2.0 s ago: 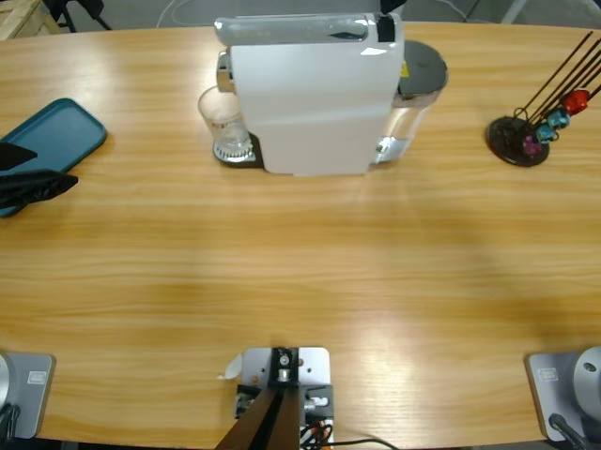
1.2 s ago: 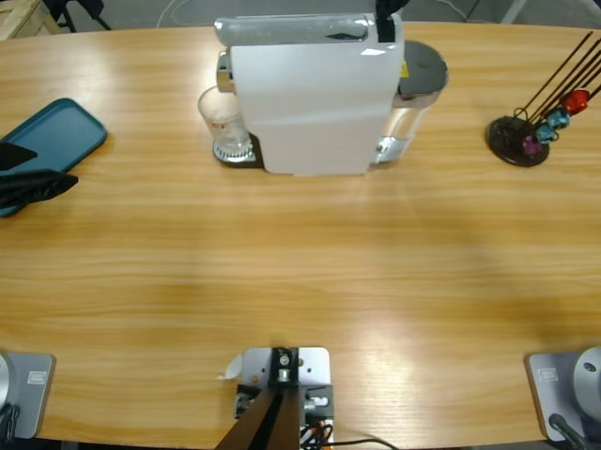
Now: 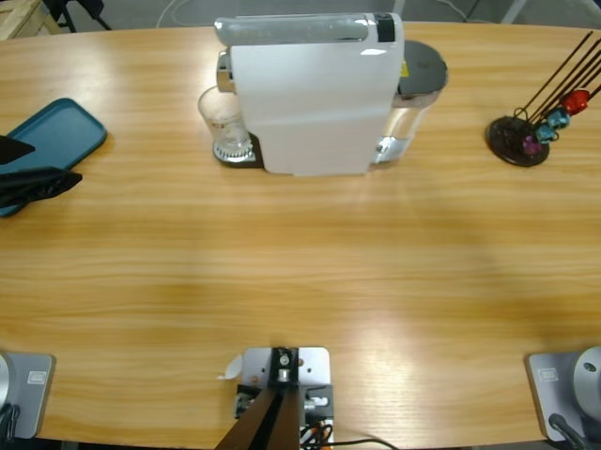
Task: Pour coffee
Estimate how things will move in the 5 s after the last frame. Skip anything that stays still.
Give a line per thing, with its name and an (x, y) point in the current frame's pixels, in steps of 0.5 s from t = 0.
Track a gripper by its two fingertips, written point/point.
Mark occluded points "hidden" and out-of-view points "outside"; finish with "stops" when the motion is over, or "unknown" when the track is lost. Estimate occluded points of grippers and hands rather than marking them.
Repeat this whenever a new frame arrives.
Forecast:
robot's right gripper: outside outside outside outside outside outside (399, 0)/(399, 0) (395, 2)/(395, 2) (394, 4)/(394, 4) outside outside

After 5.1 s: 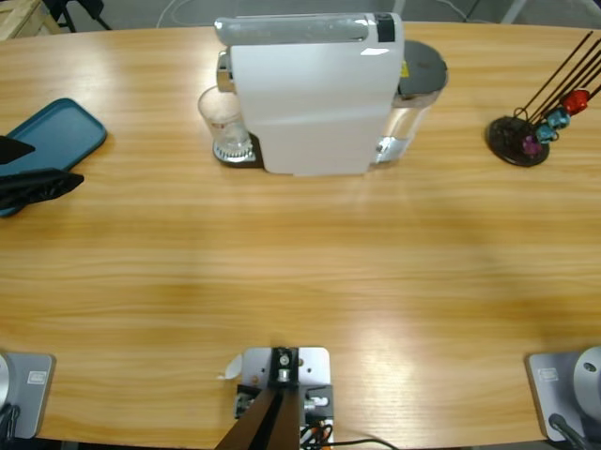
robot's left gripper: (8, 152)/(54, 185) (8, 152)/(54, 185) (9, 152)/(55, 185) (22, 155)/(63, 191) (43, 143)/(84, 191) (40, 137)/(81, 186) (39, 132)/(81, 181) (44, 135)/(86, 183) (49, 137)/(91, 185) (51, 138)/(93, 185) (54, 139)/(96, 187)
robot's right gripper: outside outside outside (574, 154)/outside (592, 327)/outside (574, 331)/(588, 217) (556, 332)/(570, 220) (540, 328)/(555, 221) (538, 329)/(552, 220) (527, 328)/(541, 222) (523, 329)/(537, 223)

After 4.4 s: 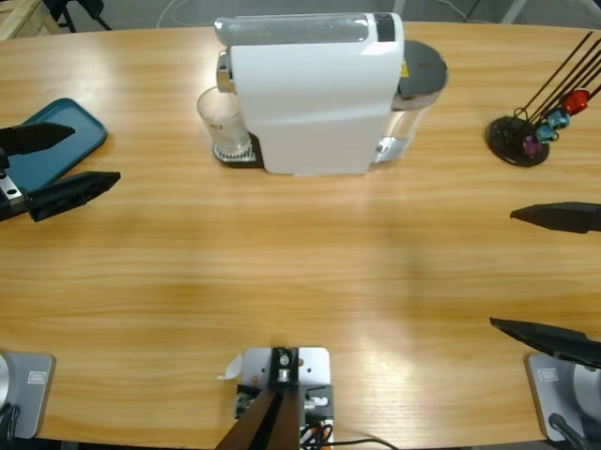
clear glass cup: (225, 123) (225, 123) (225, 123) (225, 123) (225, 123) (225, 123) (225, 123) (225, 126) (225, 126) (200, 135) (101, 136)
robot's left gripper: (50, 137)/(91, 185) (54, 139)/(96, 187) (54, 139)/(96, 187) (55, 140)/(97, 187) (13, 39)/(56, 80) (135, 110)/(172, 138) (177, 100)/(212, 123) (197, 107)/(228, 129) (216, 118)/(219, 121) (195, 129)/(199, 131) (74, 130)/(79, 131)
robot's right gripper: (528, 328)/(542, 222) (524, 329)/(538, 223) (523, 328)/(536, 224) (522, 330)/(535, 225) (500, 301)/(523, 210) (506, 297)/(530, 211) (496, 294)/(522, 212) (496, 291)/(523, 211) stops

